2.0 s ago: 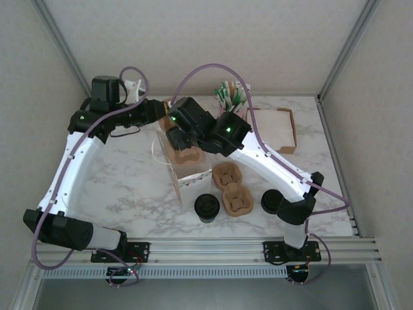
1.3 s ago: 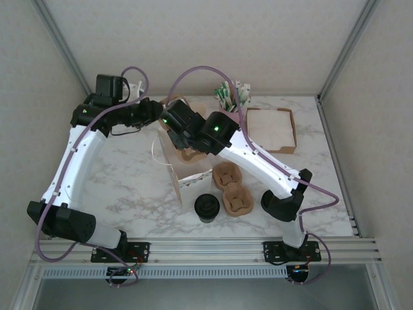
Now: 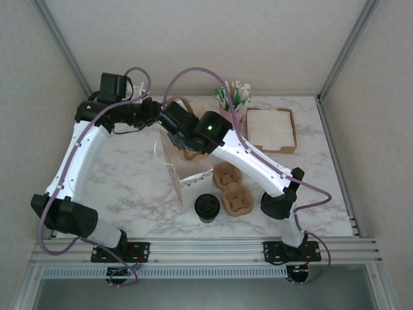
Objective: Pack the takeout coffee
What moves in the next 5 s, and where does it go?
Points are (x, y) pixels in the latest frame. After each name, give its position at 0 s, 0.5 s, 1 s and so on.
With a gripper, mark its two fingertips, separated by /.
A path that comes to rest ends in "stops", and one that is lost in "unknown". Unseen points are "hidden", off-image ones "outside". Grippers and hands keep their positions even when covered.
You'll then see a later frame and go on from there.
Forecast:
brown pulp cup carrier: (185, 130) (188, 131) (185, 145) (186, 149) (186, 153) (186, 155) stops
robot's left gripper: (169, 118)/(171, 116) (161, 118)/(177, 110) (121, 116)/(146, 107) (126, 126)/(149, 118) (132, 131)/(154, 124) (134, 132)/(156, 125) (142, 134)/(161, 129) (149, 134)/(162, 131) (151, 137)/(163, 133) (150, 135)/(164, 129) (148, 134)/(163, 127)
robot's right gripper: (181, 133)/(190, 127) (182, 135)/(192, 130) (179, 143)/(189, 139) (179, 151)/(189, 147) (182, 153)/(191, 149) (181, 157)/(190, 153) stops

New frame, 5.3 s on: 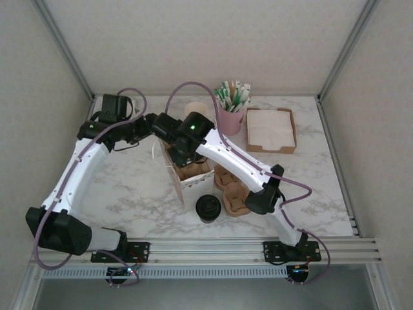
robot's left gripper: (148, 133)/(163, 126) (139, 130)/(155, 121) (133, 130)/(150, 121) (130, 133)/(147, 123) (129, 134)/(146, 124) (126, 137)/(144, 128) (124, 140)/(142, 130) (124, 140)/(142, 130) (125, 140)/(142, 131) (125, 142)/(141, 133) (121, 150)/(138, 141)
robot's right gripper: (184, 160)/(192, 156) (184, 163)/(192, 159) (185, 169)/(194, 164) (182, 176)/(191, 171) (184, 179)/(193, 174) (174, 165)/(189, 160) (167, 146)/(185, 140) (181, 137)/(202, 128) (203, 155)/(222, 145) (228, 179)/(246, 167) (218, 198)/(234, 186)

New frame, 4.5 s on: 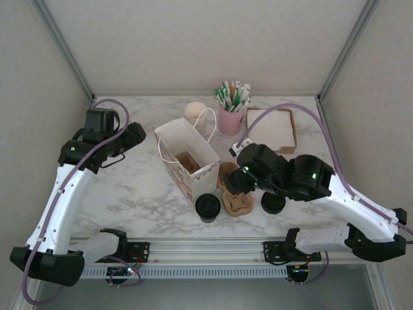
brown pulp cup carrier: (188, 165) (188, 165) (188, 165) (188, 165) (188, 165) (188, 165) (188, 165) (188, 165) (188, 166) (189, 170) (187, 174)
black lidded coffee cup: (208, 208) (208, 208) (208, 208) (208, 208) (208, 208) (208, 206) (208, 202) (207, 176) (199, 146) (187, 141) (181, 154)
robot's left gripper: (125, 142)/(141, 133) (121, 150)/(138, 141) (121, 154)/(138, 145) (121, 155)/(138, 146) (121, 156)/(139, 147) (122, 157)/(139, 148) (121, 157)/(139, 148) (124, 144)/(141, 135) (143, 137)/(158, 128) (150, 148)/(165, 140) (140, 154)/(156, 145)
robot's right gripper: (227, 177)/(246, 166) (219, 197)/(235, 185) (203, 211)/(220, 198) (201, 211)/(219, 198) (200, 212)/(217, 200) (201, 211)/(216, 201) (204, 206)/(219, 197) (212, 186)/(227, 176) (199, 150)/(217, 139) (184, 141)/(201, 132) (177, 152)/(192, 143)

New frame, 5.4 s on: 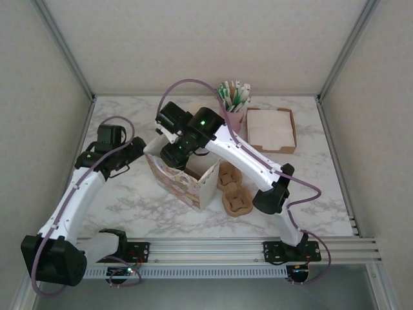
robot's right gripper: (171, 159)/(184, 148) (168, 160)/(180, 149) (170, 152)/(182, 141) (175, 160)/(185, 148) (178, 169)/(187, 157) (174, 168)/(183, 156) (174, 172)/(183, 160) (173, 173)/(182, 161) (171, 175)/(180, 163) (169, 178)/(177, 165) (168, 177)/(176, 164)

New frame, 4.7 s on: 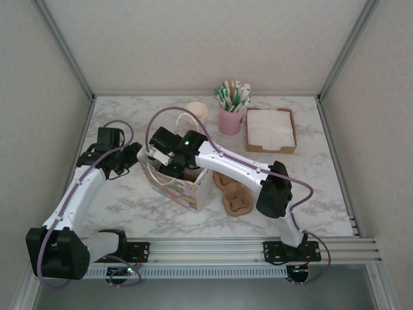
robot's left gripper: (128, 163)/(142, 154) (128, 163)/(142, 154) (128, 163)/(142, 154) (128, 163)/(142, 154) (128, 163)/(142, 154) (128, 164)/(143, 154) (128, 164)/(142, 154) (128, 164)/(142, 154) (128, 164)/(143, 155) (123, 166)/(137, 157) (121, 167)/(134, 157)
robot's right gripper: (168, 178)/(176, 165) (169, 177)/(177, 164) (172, 180)/(180, 167) (171, 179)/(180, 167) (169, 177)/(178, 164) (168, 177)/(177, 165) (169, 177)/(179, 165) (171, 175)/(181, 164) (171, 174)/(181, 163) (165, 168)/(175, 156) (166, 173)/(176, 161)

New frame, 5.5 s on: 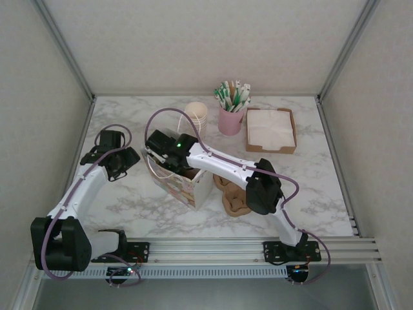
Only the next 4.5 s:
green wrapped straw: (226, 100) (226, 100) (226, 100) (226, 100) hidden (226, 100) (226, 100) (226, 100) (225, 97) (222, 89)
robot's left gripper: (121, 167)/(134, 158) (121, 167)/(134, 157) (120, 166)/(133, 157) (120, 167)/(134, 158) (120, 162)/(134, 153) (126, 155)/(138, 149) (129, 150)/(141, 145) stops
robot's right gripper: (166, 174)/(176, 163) (167, 175)/(176, 164) (164, 170)/(179, 156) (159, 154)/(179, 141) (186, 118)/(208, 108) (241, 87)/(251, 87) (230, 83)/(239, 82) (233, 88)/(240, 87) (237, 81)/(238, 81) (240, 59)/(240, 59)

